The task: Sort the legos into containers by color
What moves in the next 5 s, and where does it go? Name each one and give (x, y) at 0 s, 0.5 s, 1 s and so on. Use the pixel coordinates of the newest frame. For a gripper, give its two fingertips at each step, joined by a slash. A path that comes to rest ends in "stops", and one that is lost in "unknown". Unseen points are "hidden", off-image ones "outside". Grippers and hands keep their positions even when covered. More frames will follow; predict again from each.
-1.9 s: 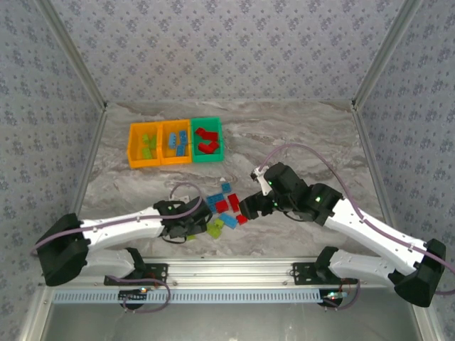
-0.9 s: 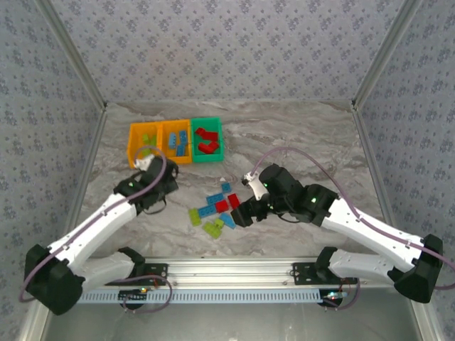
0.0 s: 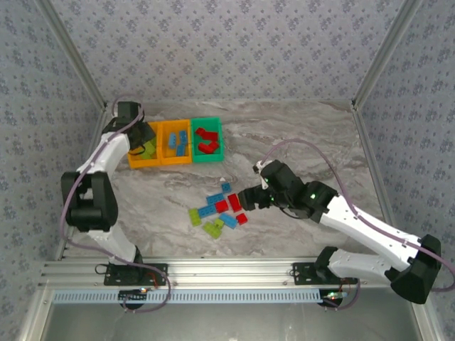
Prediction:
small blue square brick: (226, 188) (226, 188) (226, 188) hidden hidden hidden (180, 148) stops
robot's left gripper: (138, 140)/(148, 133) (182, 163)/(195, 169) (177, 196)/(195, 216) (182, 199)/(198, 222) (167, 188)/(189, 206) (147, 179)/(174, 188) (149, 183)/(175, 185) (182, 218)/(202, 216) (191, 221)/(201, 220) (185, 214)/(191, 213) (148, 149)/(153, 146)
robot's right gripper: (242, 196)/(265, 189) (234, 190)/(256, 187) (218, 186)/(231, 184) (222, 182)/(229, 181) (181, 135)/(187, 133) (172, 138)/(180, 133) (185, 128)/(198, 120) (238, 196)/(258, 181) (242, 199)/(263, 185) (239, 205)/(258, 192) (238, 201)/(257, 189)

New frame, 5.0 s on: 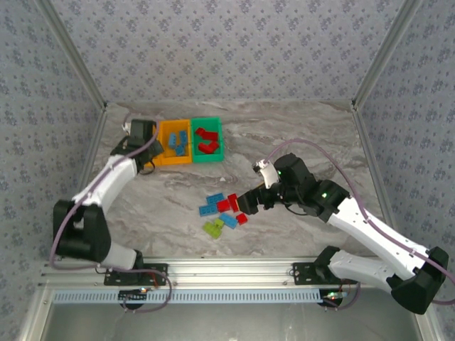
long red brick: (234, 202) (234, 202) (234, 202) (233, 200) (231, 187) (213, 151) (203, 138) stops
robot's left gripper: (147, 148)/(152, 146) (144, 132)/(155, 127) (202, 169)/(212, 179) (203, 210)/(209, 238) (201, 206)/(208, 236) (176, 185)/(197, 207) (154, 187)/(181, 191) (175, 192)/(199, 198) (202, 188)/(225, 189) (204, 196)/(225, 191) (205, 201)/(223, 196)
robot's right gripper: (238, 201)/(257, 189) (240, 199)/(260, 188) (239, 202)/(260, 194) (232, 212)/(246, 207) (234, 206)/(239, 203) (211, 150)/(217, 148) (201, 136)/(211, 132) (221, 145)/(237, 137) (249, 200)/(270, 189) stops

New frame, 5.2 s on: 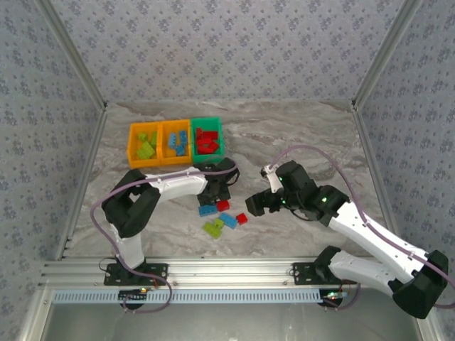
red square brick: (223, 205) (223, 205) (223, 205) (223, 205) hidden hidden hidden hidden hidden hidden (205, 131)
robot's left gripper: (208, 200)/(222, 196) (197, 175)/(212, 172) (167, 132)/(180, 126) (162, 131)/(181, 123) (171, 141)/(191, 137) (179, 176)/(196, 201) (187, 190)/(200, 216) (186, 191)/(199, 217) (176, 184)/(194, 207) (158, 176)/(182, 187) (174, 185)/(197, 193)
robot's right gripper: (249, 202)/(270, 192) (247, 205)/(267, 195) (249, 206)/(269, 195) (249, 205)/(270, 196) (243, 204)/(264, 196) (221, 208)/(241, 203) (217, 205)/(229, 202) (222, 201)/(232, 199) (209, 144)/(219, 142) (196, 121)/(210, 116) (218, 133)/(237, 124)

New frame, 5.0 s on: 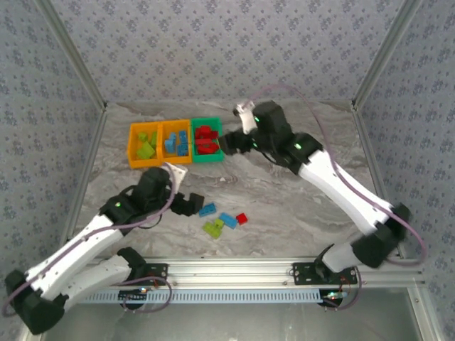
long blue brick: (207, 210) (207, 210) hidden hidden hidden (181, 136) stops
robot's left gripper: (178, 187)/(201, 197) (194, 203)/(213, 217) (200, 204)/(209, 210) (191, 179)/(198, 181) (170, 127)/(180, 126) (180, 132)/(193, 133) (220, 206)/(230, 215) (217, 220)/(227, 229) (219, 223)/(224, 228) (181, 176)/(188, 178) (139, 139)/(146, 137)
robot's right gripper: (221, 138)/(241, 128) (243, 208)/(264, 195) (239, 215)/(259, 201) (236, 213)/(256, 200) (237, 211)/(257, 198) (242, 205)/(264, 195) (254, 194)/(277, 190) (254, 194)/(277, 190) (250, 199)/(272, 194) (244, 211)/(263, 202) (247, 207)/(267, 198)

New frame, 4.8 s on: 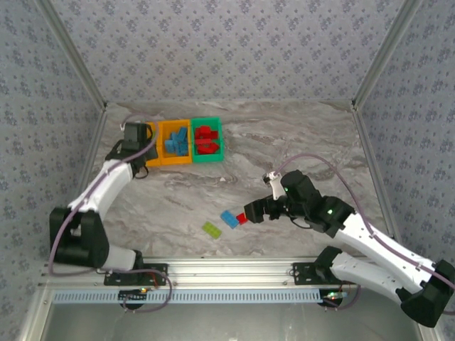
robot's left gripper: (141, 150)/(148, 148) (132, 138)/(143, 133) (148, 134)/(163, 129) (193, 179)/(206, 200) (194, 194)/(203, 222) (194, 196)/(202, 224) (194, 197)/(202, 225) (194, 198)/(202, 226) (191, 194)/(201, 223) (163, 169)/(187, 185) (174, 182)/(199, 184)
robot's right gripper: (245, 209)/(265, 200) (249, 210)/(269, 201) (251, 204)/(274, 198) (243, 220)/(259, 213) (240, 226)/(253, 218) (243, 222)/(251, 217) (237, 217)/(250, 209) (236, 213)/(244, 209) (229, 176)/(236, 173) (201, 129)/(212, 124) (217, 131)/(234, 122)

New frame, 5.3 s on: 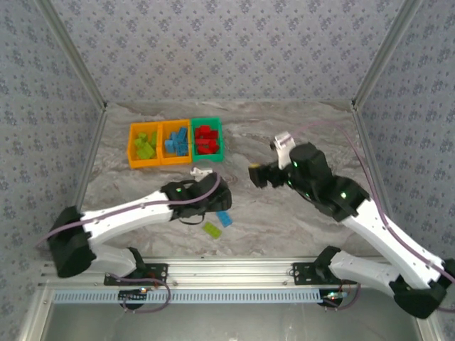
long blue brick: (224, 217) (224, 217) (218, 200) (208, 180) (193, 160) (179, 140) (173, 131) stops
robot's left gripper: (201, 200)/(224, 197) (213, 217)/(228, 213) (219, 212)/(226, 210) (184, 139)/(191, 137) (166, 132)/(178, 128) (185, 151)/(201, 149) (203, 231)/(220, 226) (201, 236)/(221, 228) (202, 235)/(209, 232) (193, 198)/(199, 196) (148, 135)/(154, 133)
robot's right gripper: (252, 166)/(277, 154) (267, 200)/(293, 191) (259, 211)/(282, 202) (257, 207)/(279, 199) (260, 207)/(283, 200) (257, 204)/(280, 198) (253, 202)/(277, 196) (260, 201)/(285, 195) (254, 210)/(276, 203) (243, 212)/(264, 202) (245, 206)/(267, 196)

